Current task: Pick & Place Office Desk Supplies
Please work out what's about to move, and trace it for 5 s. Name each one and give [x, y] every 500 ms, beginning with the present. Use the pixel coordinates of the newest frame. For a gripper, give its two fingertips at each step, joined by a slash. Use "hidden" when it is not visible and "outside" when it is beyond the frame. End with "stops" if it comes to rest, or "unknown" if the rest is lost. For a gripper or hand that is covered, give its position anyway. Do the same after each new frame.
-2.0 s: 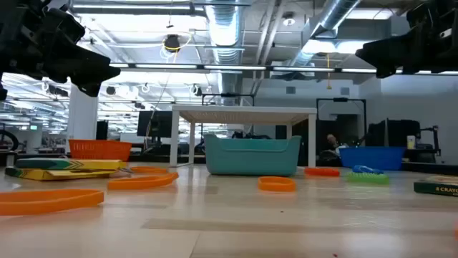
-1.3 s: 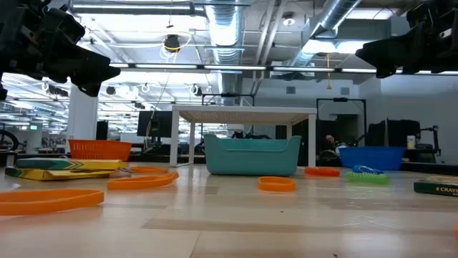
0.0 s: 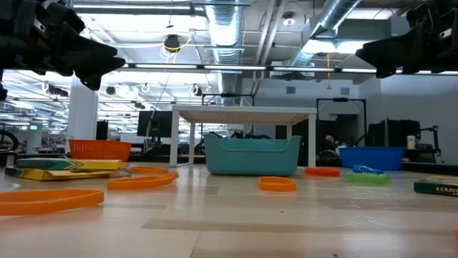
robot's left gripper: [124, 63]/[117, 55] [125, 44]/[118, 34] [123, 34]/[113, 21] outside [149, 56]/[147, 48] [117, 121]/[118, 103] [110, 144]/[110, 119] [116, 169]/[115, 146] [101, 173]/[96, 146] [107, 172]/[102, 152] [119, 172]/[118, 169]
robot's right gripper: [362, 48]/[355, 53] [368, 9]/[360, 19] [370, 0]/[362, 11] [355, 44]/[349, 54] [348, 45]/[345, 54] [347, 49]/[344, 59] [356, 38]/[351, 49] [358, 46]/[352, 58] stops

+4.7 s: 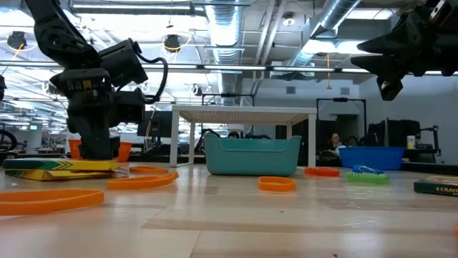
yellow Crayola markers box: [62, 165] [80, 163] [99, 139] [140, 112] [198, 103] [240, 105] [252, 121] hidden hidden hidden hidden
robot's left gripper: [106, 178]/[103, 165] [124, 169]/[123, 168] [141, 141]/[140, 139] [164, 93]/[163, 91] [225, 82]/[224, 81] [262, 82]/[262, 82] [272, 105]/[272, 105] [272, 114]/[271, 113] [270, 96]/[269, 95] [160, 91]/[150, 79] [119, 133]/[102, 136]
robot's right gripper: [356, 49]/[351, 60] [356, 49]/[351, 60] [356, 49]/[351, 61] [356, 50]/[351, 61] [356, 50]/[351, 61] [358, 48]/[352, 59] [358, 49]/[352, 60] [358, 50]/[352, 61] [358, 50]/[352, 62] [359, 57]/[354, 69] [359, 50]/[354, 62]

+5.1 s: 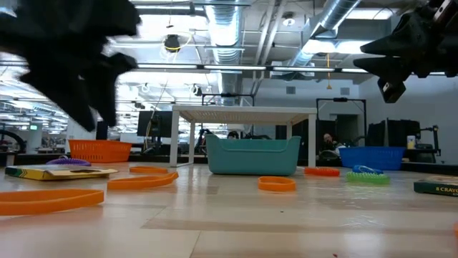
yellow and green Crayola crayon box: [59, 173] [59, 173] [59, 173] [57, 173] [52, 172] [46, 171] [75, 158] [114, 141] [152, 124] stops
robot's left gripper: [110, 126]/[89, 130] [84, 137]/[56, 152] [67, 161]/[45, 179] [74, 165]/[59, 181] [80, 171]/[74, 181] [84, 178]/[84, 178] [119, 93]/[119, 93] [149, 72]/[149, 72] [164, 68]/[164, 68] [163, 76]/[163, 76] [160, 72]/[160, 72]
robot's right gripper: [359, 50]/[354, 62] [365, 43]/[358, 56] [367, 43]/[360, 56] [367, 43]/[360, 56] [367, 43]/[360, 56] [367, 43]/[360, 56] [367, 45]/[359, 57] [363, 44]/[356, 57] [361, 37]/[350, 50] [288, 65]/[283, 81] [241, 71]/[236, 88]

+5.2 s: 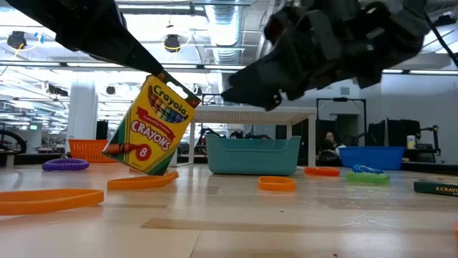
robot's left gripper: [158, 70]/[158, 70] [150, 63]/[150, 63] [150, 64]/[150, 64] [151, 62]/[151, 62] [151, 62]/[151, 62] [150, 64]/[150, 64] [150, 63]/[150, 63] [151, 63]/[151, 63] [151, 62]/[151, 62] [151, 62]/[151, 62] [143, 35]/[141, 33]
robot's right gripper: [229, 81]/[222, 96] [202, 87]/[199, 99] [198, 78]/[193, 92] [200, 78]/[193, 92] [187, 53]/[180, 70] [203, 87]/[195, 99] [195, 75]/[187, 86] [187, 93]/[179, 103] [169, 96]/[163, 105] [166, 98]/[164, 101] [166, 104]/[166, 105]

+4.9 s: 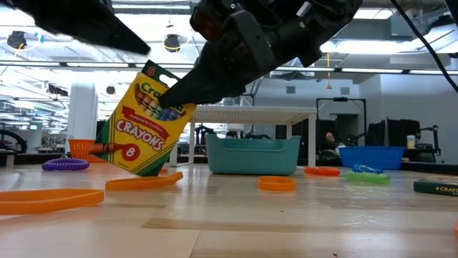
yellow and green Crayola crayon box: [145, 121] [178, 109] [220, 84] [259, 85] [258, 108] [256, 124] [256, 129] [271, 139] hidden hidden hidden
robot's left gripper: [146, 48]/[145, 47] [132, 9]/[130, 5] [122, 43]/[121, 42] [121, 54]/[119, 53] [121, 53]/[120, 51] [121, 53]/[120, 51] [121, 53]/[120, 52] [120, 55]/[118, 53] [120, 55]/[118, 54] [118, 56]/[117, 55] [121, 47]/[118, 44]
robot's right gripper: [164, 102]/[164, 102] [192, 92]/[193, 92] [225, 61]/[225, 62] [277, 71]/[278, 73] [269, 100]/[270, 102] [262, 112]/[265, 117] [256, 92]/[265, 111] [262, 64]/[272, 81] [304, 63]/[314, 77] [371, 94]/[374, 108] [441, 130]/[455, 140]

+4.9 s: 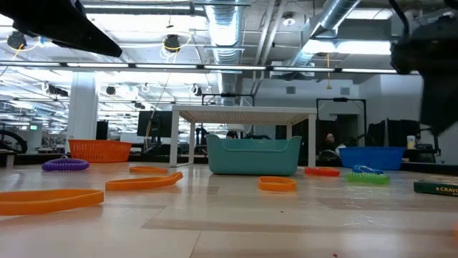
yellow and green Crayola crayon box: [444, 186] [444, 186] [444, 186] [444, 186] [443, 186] [442, 186] [437, 186] [428, 186] [385, 171] [366, 134] [342, 97]
green spiral coil band: [368, 178] [368, 178] [368, 178] [368, 178] [368, 178] [368, 178] [368, 178] [367, 178] [334, 174] stops
robot's left gripper: [119, 52]/[116, 49] [122, 43]/[119, 40] stops
robot's right gripper: [427, 125]/[438, 135] outside outside outside outside outside outside outside [425, 162]/[425, 162] [394, 102]/[394, 102] [348, 44]/[348, 44]

